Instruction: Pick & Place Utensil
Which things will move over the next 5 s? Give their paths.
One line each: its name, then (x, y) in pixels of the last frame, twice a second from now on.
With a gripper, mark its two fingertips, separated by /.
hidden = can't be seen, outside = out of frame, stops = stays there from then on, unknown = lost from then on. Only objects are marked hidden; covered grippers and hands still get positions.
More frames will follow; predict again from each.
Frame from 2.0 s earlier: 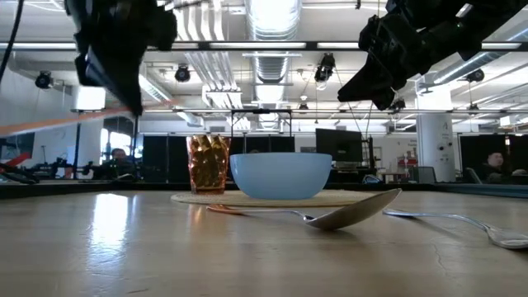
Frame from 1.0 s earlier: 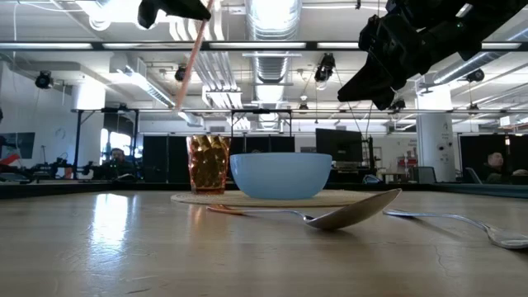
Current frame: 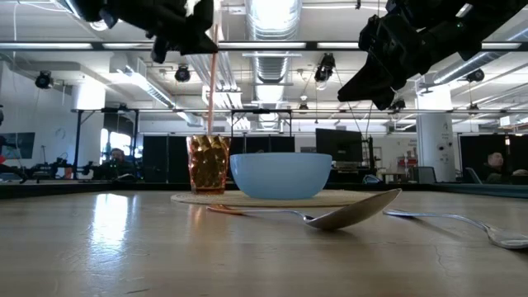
pink straw: (213, 84) (207, 96) (201, 109) (200, 126) (202, 135) (203, 137) (202, 140) stops
robot's left gripper: (215, 49)/(215, 49) (208, 70)/(209, 70) (201, 80)/(201, 80) (199, 94)/(199, 94) (203, 104)/(204, 103) (202, 105)/(203, 104) (198, 110)/(205, 108) (193, 119)/(205, 117) (194, 117)/(206, 115) (194, 107)/(205, 106) (192, 86)/(201, 82)

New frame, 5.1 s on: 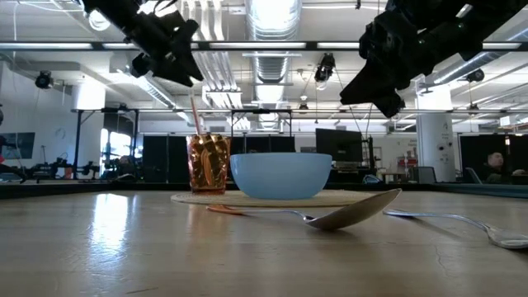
silver fork: (470, 228) (470, 228) (470, 228) (470, 228) (470, 228) (470, 228) (470, 228) (470, 225) (470, 217) (463, 176) (443, 105)
robot's left gripper: (191, 81)/(200, 76) (195, 64)/(200, 57) (192, 62)/(195, 55) (190, 65)/(192, 59) (185, 70)/(187, 65) (185, 71)/(187, 65) (185, 71)/(188, 64) (185, 71)/(187, 64) (177, 89)/(179, 84) (176, 89)/(179, 83) (189, 67)/(191, 57)
robot's right gripper: (340, 97)/(341, 101) (346, 52)/(345, 58) (363, 23)/(363, 31) (389, 42)/(392, 49) (404, 99)/(412, 106) (414, 147)/(425, 155) (445, 205)/(455, 202) (453, 236)/(461, 231) (472, 243)/(472, 242) (478, 213)/(477, 213) (429, 105)/(429, 105)

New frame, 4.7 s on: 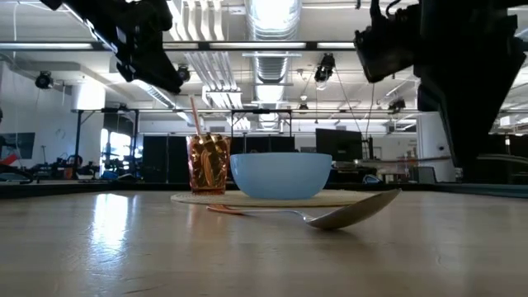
silver fork: (460, 160) (431, 68) (362, 27) (325, 47) (298, 54) (279, 71) (272, 103) (269, 125) (269, 141) (267, 149) (269, 153)
robot's left gripper: (177, 86)/(179, 79) (199, 56)/(200, 44) (209, 19)/(209, 1) outside outside outside stops
robot's right gripper: (465, 167)/(465, 167) (398, 67)/(398, 67) (340, 12)/(341, 12) (314, 44)/(314, 44) (283, 43)/(283, 44) (279, 58)/(279, 58) (264, 100)/(264, 101) (265, 123)/(265, 123) (266, 144)/(266, 144) (266, 151)/(266, 151) (265, 153)/(265, 153)

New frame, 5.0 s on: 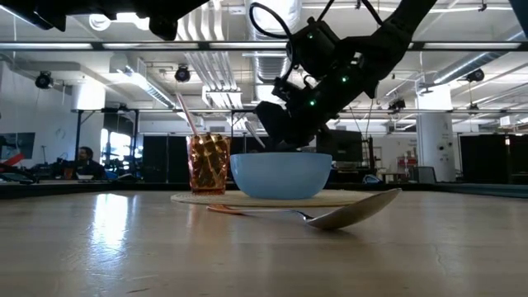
silver fork: (269, 153) (270, 154) (270, 154) (271, 155) (271, 156) (272, 162) (272, 170) stops
robot's left gripper: outside outside outside outside outside outside outside outside outside outside (208, 6)/outside
robot's right gripper: (265, 153)/(265, 153) (266, 154)/(266, 154) (268, 157)/(268, 157) (267, 156)/(267, 156) (267, 158)/(268, 158) (267, 159)/(268, 160) (266, 159)/(269, 160) (283, 140)/(287, 141) (292, 84)/(294, 89) (298, 90)/(301, 95) (282, 104)/(292, 117)

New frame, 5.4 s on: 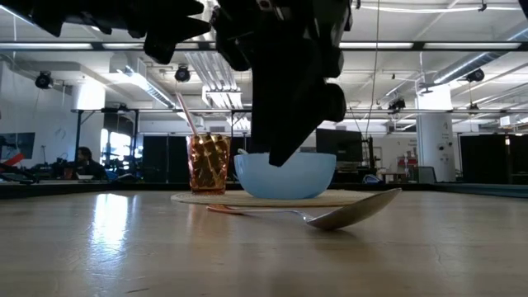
metal spoon with orange handle: (307, 211) (307, 211) (307, 211) (306, 209) (300, 201) (312, 160) (328, 118) (362, 85) (347, 73) (318, 56) (293, 46)
robot's left gripper: (206, 21)/(200, 4) (204, 29)/(198, 12) (204, 29)/(199, 12) (205, 29)/(199, 12) (204, 29)/(199, 12) (204, 27)/(198, 10) (205, 28)/(200, 11) (207, 26)/(205, 9) (210, 23)/(209, 7) (226, 10)/outside (252, 13)/outside
robot's right gripper: (262, 148)/(277, 161) (265, 184)/(280, 189) (271, 220)/(285, 217) (286, 223)/(289, 222) (290, 213)/(291, 213) (303, 168)/(303, 168) (314, 118)/(315, 118) (351, 88)/(351, 88) (339, 72)/(339, 72) (310, 44)/(311, 44) (284, 41)/(284, 41)

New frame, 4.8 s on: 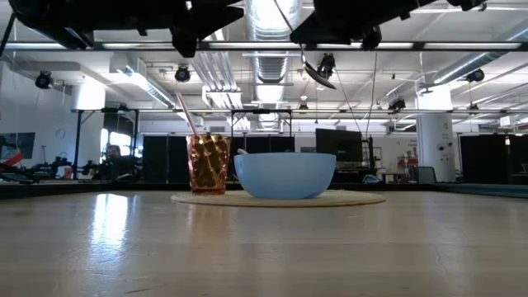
metal spoon with orange handle: (301, 45) (281, 47) (274, 45) (272, 49) (272, 51) (274, 54) (279, 56) (286, 55) (291, 50) (294, 43) (296, 39)
robot's left gripper: (240, 10)/outside (257, 29)/(263, 16) (257, 31)/(264, 19) (261, 24)/(261, 24) (261, 23)/(261, 23) (261, 26)/(261, 26) (276, 33)/(276, 33) (281, 23)/(281, 23) (282, 15)/(282, 15) (284, 4)/(284, 4) outside
robot's right gripper: (293, 40)/(293, 40) (272, 43)/(272, 43) (267, 43)/(267, 43) (268, 48)/(269, 48) (266, 48)/(272, 47) (273, 18)/(285, 18) outside/(289, 2) outside outside outside outside

